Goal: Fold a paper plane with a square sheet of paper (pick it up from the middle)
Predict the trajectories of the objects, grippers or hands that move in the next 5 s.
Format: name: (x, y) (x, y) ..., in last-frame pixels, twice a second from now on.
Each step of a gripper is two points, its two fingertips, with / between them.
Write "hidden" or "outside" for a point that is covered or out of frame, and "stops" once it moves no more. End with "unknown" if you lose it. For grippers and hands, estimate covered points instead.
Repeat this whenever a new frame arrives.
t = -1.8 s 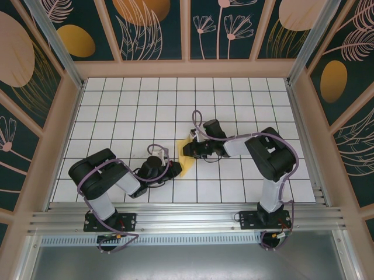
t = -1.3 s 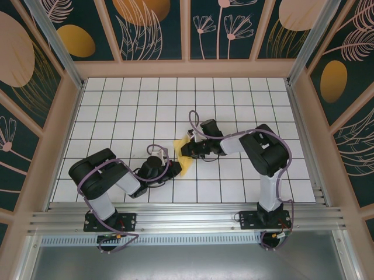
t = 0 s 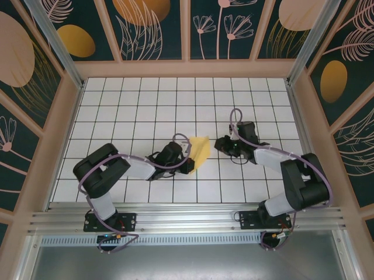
yellow folded paper: (199, 153) (205, 154) stops
robot's right gripper: (214, 145)/(216, 146) (220, 149)/(221, 150) (211, 157)/(211, 157) (211, 158)/(211, 158) (210, 158)/(211, 158) (207, 150)/(208, 150) (200, 150)/(201, 151) stops

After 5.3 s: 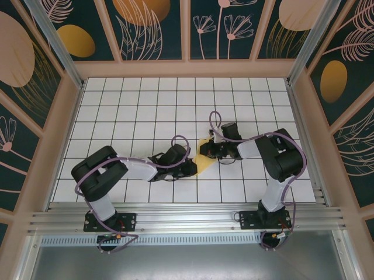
robot's left gripper: (195, 171)/(197, 170) (195, 164)/(196, 163) (201, 162)/(202, 162) (199, 169)/(199, 169) (198, 174)/(199, 174) (197, 175)/(197, 175) (202, 161)/(202, 160) (200, 165)/(200, 165) stops
robot's right gripper: (199, 152)/(199, 152) (199, 152)/(199, 152) (199, 152)/(199, 152) (199, 152)/(199, 152) (199, 152)/(199, 152) (199, 152)/(199, 152) (199, 152)/(199, 152) (202, 150)/(203, 150) (205, 145)/(207, 145) (199, 145)/(201, 145) (197, 148)/(199, 148)

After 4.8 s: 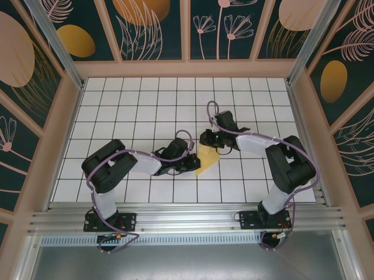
yellow folded paper: (207, 155) (208, 156) (212, 157) (214, 157) (214, 157) (215, 157) (218, 156) stops
robot's right gripper: (201, 141)/(203, 141) (203, 149)/(205, 150) (208, 150)/(210, 151) (214, 144)/(216, 145) (207, 159)/(207, 160) (217, 153)/(218, 154) (226, 146)/(227, 147) (227, 139)/(228, 140) (221, 148)/(222, 148) (230, 140)/(231, 141) (220, 138)/(221, 139)

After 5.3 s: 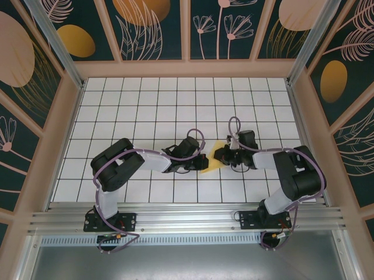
yellow folded paper: (219, 156) (219, 156) (219, 156) (219, 156) (218, 156) (218, 156) (218, 156) (218, 156) (217, 157) (210, 155) (202, 154)
robot's left gripper: (207, 166)/(208, 166) (207, 165)/(208, 165) (207, 166)/(207, 166) (207, 165)/(208, 165) (208, 165)/(208, 165) (209, 160)/(210, 159) (212, 164)/(213, 164) (206, 172)/(208, 172) (207, 178)/(208, 178) (199, 173)/(200, 173) (182, 156)/(186, 155)
robot's right gripper: (213, 156)/(213, 156) (210, 159)/(210, 159) (212, 158)/(212, 158) (230, 142)/(231, 143) (219, 151)/(220, 151) (219, 151)/(219, 151) (219, 151)/(219, 151) (219, 151)/(219, 151) (218, 151)/(219, 151) (210, 148)/(211, 148) (203, 142)/(206, 142)

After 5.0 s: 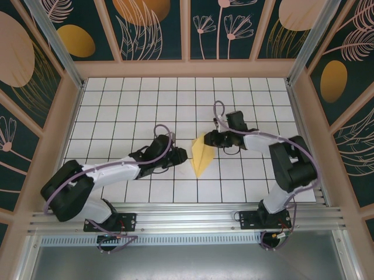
robot's left gripper: (182, 156)/(186, 155) (195, 151)/(197, 150) (196, 154)/(197, 154) (195, 156)/(196, 155) (195, 156)/(196, 156) (195, 156)/(196, 156) (196, 156)/(196, 156) (196, 156)/(196, 156) (194, 157)/(195, 157) stops
robot's right gripper: (204, 141)/(206, 142) (215, 150)/(220, 153) (212, 152)/(217, 155) (210, 152)/(214, 155) (209, 151)/(213, 154) (205, 149)/(210, 152) (202, 144)/(207, 147) (203, 151)/(207, 153) (203, 152)/(206, 155) (200, 151)/(204, 155) (199, 152)/(202, 155)

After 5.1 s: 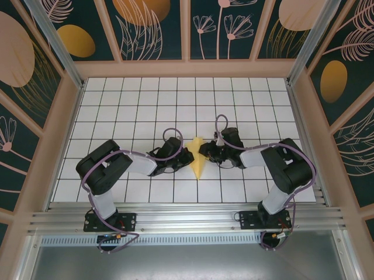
yellow folded paper: (197, 155) (196, 155) (196, 155) (204, 144) (205, 153) (204, 157) (199, 155) stops
robot's left gripper: (192, 158)/(193, 158) (192, 158)/(193, 158) (193, 158)/(193, 157) (184, 148)/(187, 146) (155, 149)/(162, 145) (146, 151)/(153, 146) (157, 152)/(164, 148) (177, 156)/(183, 153) (182, 156)/(188, 153) (184, 157)/(191, 153) (187, 158)/(194, 154)
robot's right gripper: (198, 151)/(201, 153) (196, 151)/(199, 153) (195, 153)/(197, 154) (204, 143)/(205, 143) (214, 143)/(215, 143) (195, 154)/(203, 151) (189, 144)/(199, 144) (202, 155)/(203, 155) (205, 156)/(206, 157) (207, 160)/(208, 160) (207, 160)/(208, 160)

